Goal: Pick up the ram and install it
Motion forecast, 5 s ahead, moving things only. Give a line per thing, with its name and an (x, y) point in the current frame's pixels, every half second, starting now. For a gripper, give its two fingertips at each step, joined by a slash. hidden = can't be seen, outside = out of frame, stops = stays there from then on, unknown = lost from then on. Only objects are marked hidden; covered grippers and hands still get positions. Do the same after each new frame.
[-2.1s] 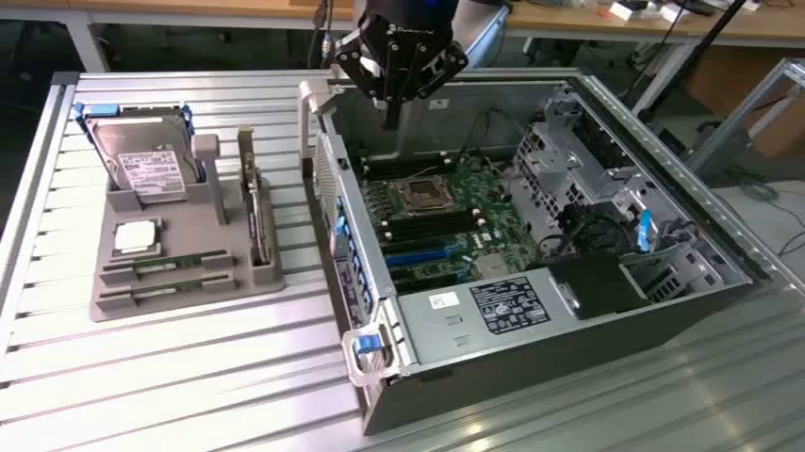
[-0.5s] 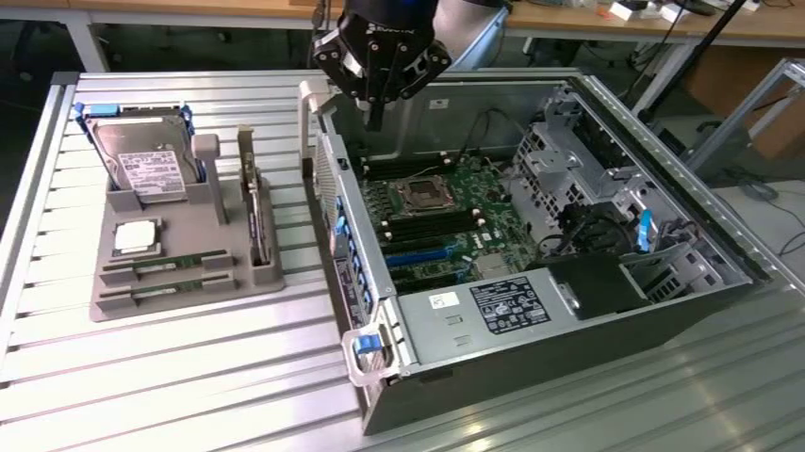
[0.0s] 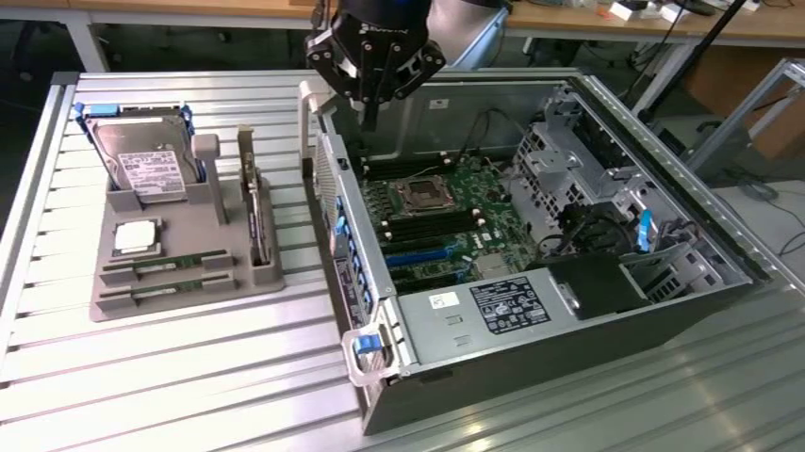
gripper: (368, 125)/(368, 125) (364, 125)/(363, 125) (362, 125)/(362, 125) (361, 125)/(361, 125) (359, 126)/(359, 126) (356, 126)/(355, 126) (348, 126)/(348, 126) (341, 127)/(340, 127) (335, 127)/(335, 127) (326, 128)/(326, 128) (318, 128)/(318, 128)

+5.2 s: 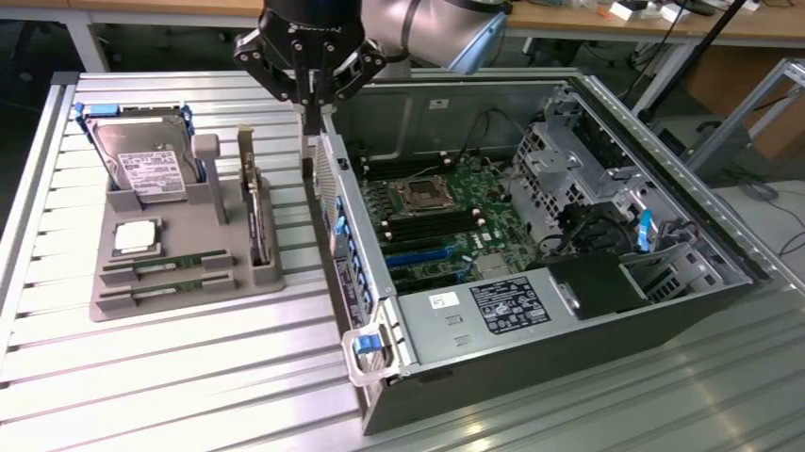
gripper: (315, 128)/(315, 128) (308, 129)/(308, 129) (300, 129)/(300, 129) (291, 130)/(291, 130) (280, 131)/(280, 131) (272, 131)/(272, 131) (266, 131)/(266, 131) (261, 132)/(261, 132) (255, 132)/(255, 132) (246, 133)/(245, 133) (232, 134)/(231, 134)

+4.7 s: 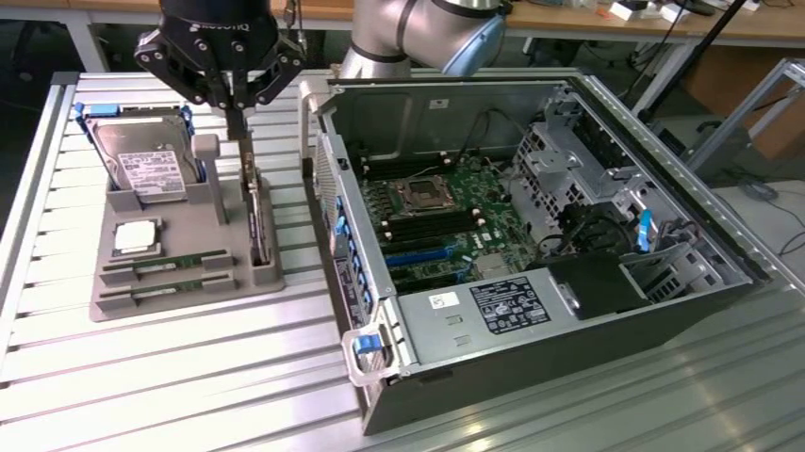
gripper: (240, 133)/(240, 133) (227, 134)/(226, 134) (222, 134)/(222, 134) (222, 137)/(222, 137) (222, 142)/(222, 142) (222, 142)/(222, 142) (222, 142)/(222, 142) (220, 141)/(220, 141) stops

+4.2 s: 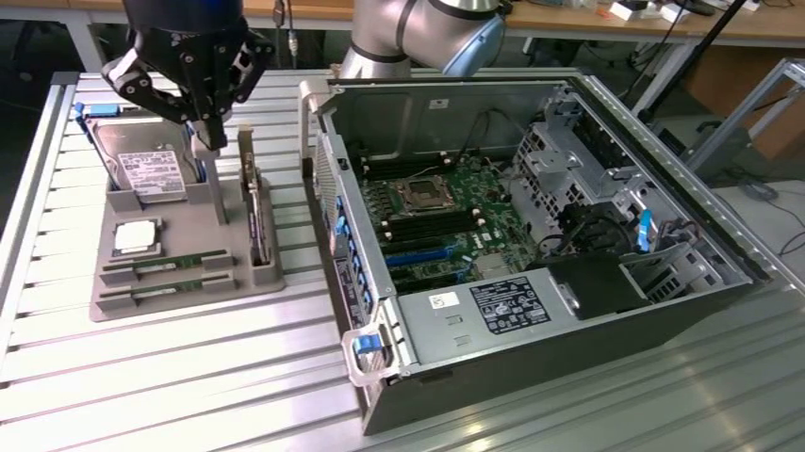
gripper: (217, 141)/(217, 141) (215, 141)/(215, 141) (214, 142)/(213, 142) (212, 142)/(212, 142) (211, 143)/(211, 143) (209, 144)/(209, 144) (209, 144)/(209, 144) (209, 144)/(209, 144) (210, 139)/(208, 149) (212, 134)/(206, 154) (212, 137)/(207, 157)

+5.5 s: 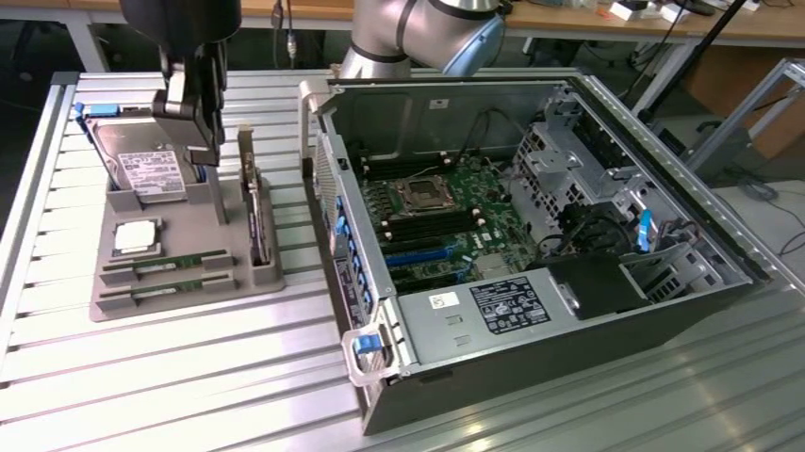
gripper: (212, 140)/(207, 159) (212, 142)/(207, 161) (212, 143)/(207, 163) (213, 146)/(208, 165) (213, 148)/(208, 167) (213, 150)/(208, 170) (211, 151)/(207, 171) stops

